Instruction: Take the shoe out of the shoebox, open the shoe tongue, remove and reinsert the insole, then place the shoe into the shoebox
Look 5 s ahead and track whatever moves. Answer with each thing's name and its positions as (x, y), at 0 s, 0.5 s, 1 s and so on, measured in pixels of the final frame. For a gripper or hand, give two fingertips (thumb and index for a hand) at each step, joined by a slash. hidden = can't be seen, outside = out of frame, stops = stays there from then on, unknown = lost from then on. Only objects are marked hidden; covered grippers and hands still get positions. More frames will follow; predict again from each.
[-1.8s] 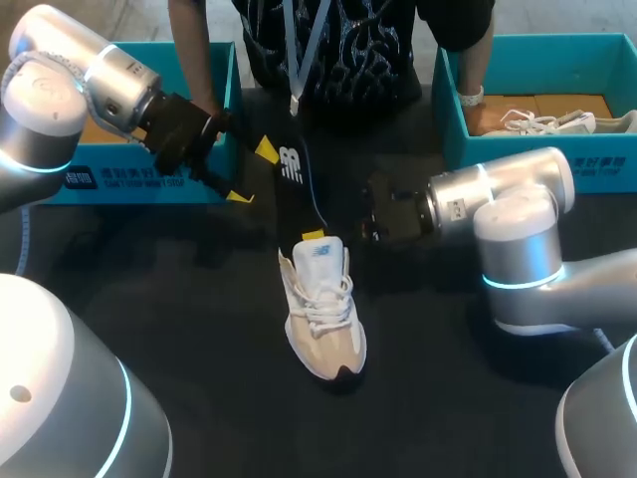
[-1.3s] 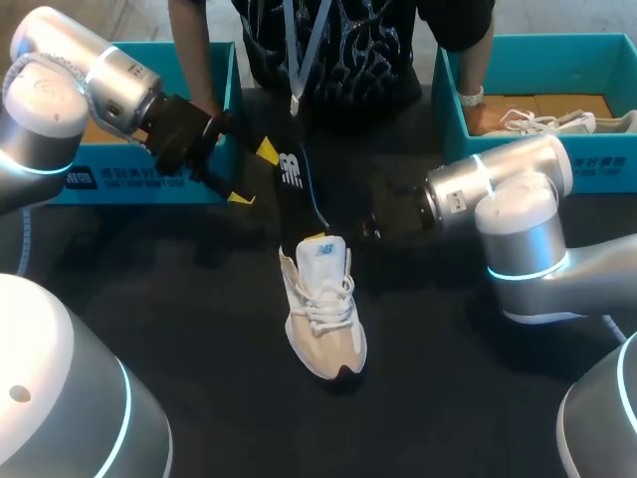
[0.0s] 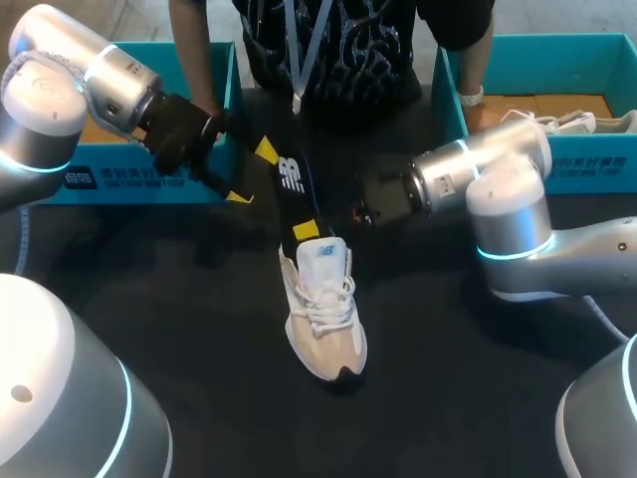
black insole with white logo: (303, 221) (305, 231) (308, 239) (308, 241) (310, 252) (311, 256) (310, 259) (311, 265) (314, 274) (316, 278) (316, 282)
robot's right gripper: (295, 234)/(295, 234) (296, 252)/(296, 251) (292, 244)/(293, 241) (295, 237)/(295, 237) (296, 252)/(296, 251) (293, 248)/(294, 246) (299, 237)/(299, 235) (298, 249)/(298, 248) (303, 261)/(303, 261) (300, 244)/(301, 241) (301, 244)/(301, 244)

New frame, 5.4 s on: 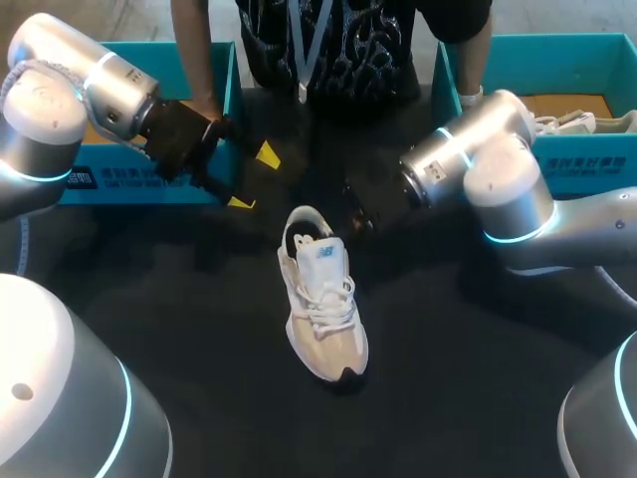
robot's left gripper: (276, 166)/(253, 202) (277, 169)/(254, 205) (273, 170)/(250, 206) (273, 168)/(250, 203) (273, 167)/(250, 203) (274, 171)/(251, 206) (271, 170)/(248, 206) (264, 166)/(240, 200) (240, 150)/(214, 184) (208, 147)/(181, 182) (197, 140)/(170, 175)
robot's right gripper: (304, 258)/(304, 258) (301, 260)/(302, 258) (299, 245)/(301, 242) (298, 249)/(298, 249) (296, 251)/(297, 248) (294, 242)/(297, 235) (291, 227)/(297, 216) (306, 218)/(307, 217) (314, 219)/(314, 219) (316, 229)/(316, 229) (312, 238)/(312, 238)

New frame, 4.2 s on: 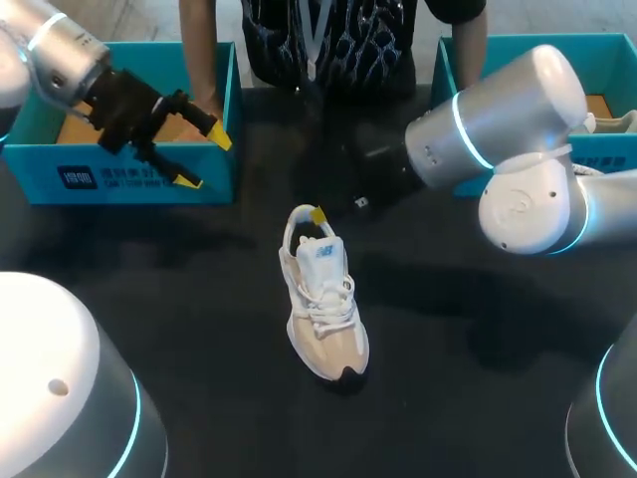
hand on the left: (216, 135)/(192, 143) outside outside outside outside outside outside outside (124, 11)/(110, 16) (112, 13)/(99, 20) (97, 16)/(85, 26)
robot's left gripper: (226, 148)/(200, 182) (198, 141)/(172, 176) stops
robot's right gripper: (314, 219)/(314, 219) (312, 232)/(312, 232) (311, 239)/(311, 239) (307, 239)/(307, 239) (315, 257)/(315, 257) (315, 262)/(315, 262) (312, 255)/(312, 255) (312, 248)/(312, 248) (312, 257)/(312, 257) (317, 260)/(317, 260) (318, 262)/(318, 262)

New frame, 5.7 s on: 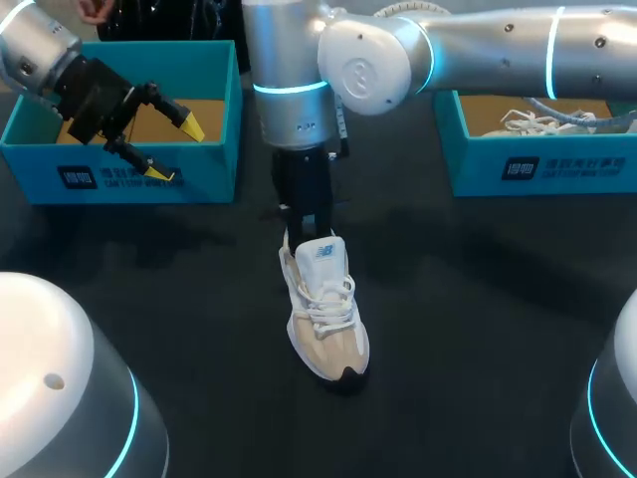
hand on the left: (105, 14)/(96, 23) (110, 14)/(101, 23) (116, 13)/(106, 22) (123, 10)/(112, 18) outside outside outside (154, 2)/(151, 7) outside outside outside
robot's right gripper: (307, 268)/(319, 265) (299, 274)/(347, 263) (294, 270)/(346, 257) (285, 270)/(341, 256) (304, 280)/(325, 276) (312, 270)/(330, 265) (316, 271)/(333, 265) (312, 265)/(333, 256) (297, 243)/(326, 217) (294, 249)/(313, 206) (301, 240)/(310, 195)

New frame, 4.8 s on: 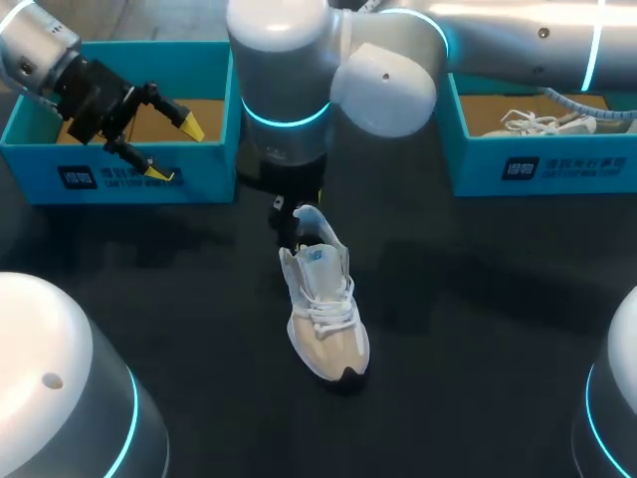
white and beige sneaker: (323, 295) (323, 295) (323, 295) (323, 295) (318, 285) (322, 241) (326, 226) (330, 210) (347, 189) (418, 145) (459, 123)
robot's right gripper: (293, 247)/(312, 204) (303, 225)/(301, 180) (307, 239)/(299, 197) (309, 232)/(306, 214) (308, 221)/(307, 215) (305, 171)/(305, 165) (310, 125)/(310, 119) (310, 125)/(309, 118) (324, 113)/(323, 107) (399, 71)/(397, 65) (455, 42)/(454, 35)

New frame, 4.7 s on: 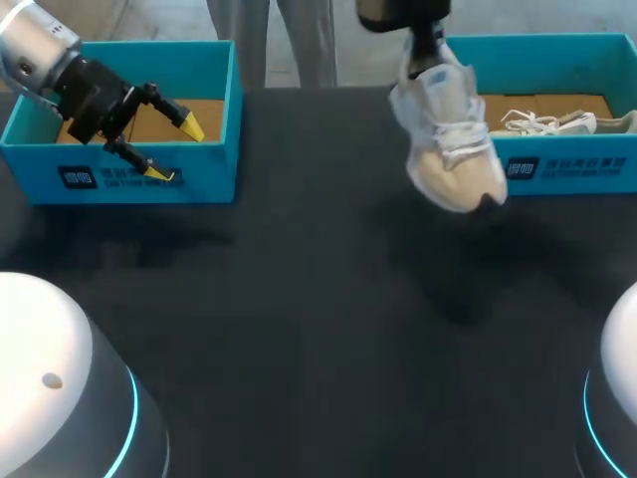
white and beige sneaker: (447, 127) (468, 119) (489, 112) (535, 86) (565, 70) (581, 62) (585, 60) (561, 56) (541, 48) (533, 43) (540, 24)
robot's right gripper: (425, 55)/(423, 49) (461, 40)/(460, 34) (463, 41)/(462, 35) (502, 24)/(500, 18) (544, 10)/(542, 5) (564, 11)/(563, 6) (583, 10)/(583, 5) (597, 13)/(600, 8) (607, 12)/(613, 9) (605, 11)/(612, 8) (621, 8)/(627, 5)

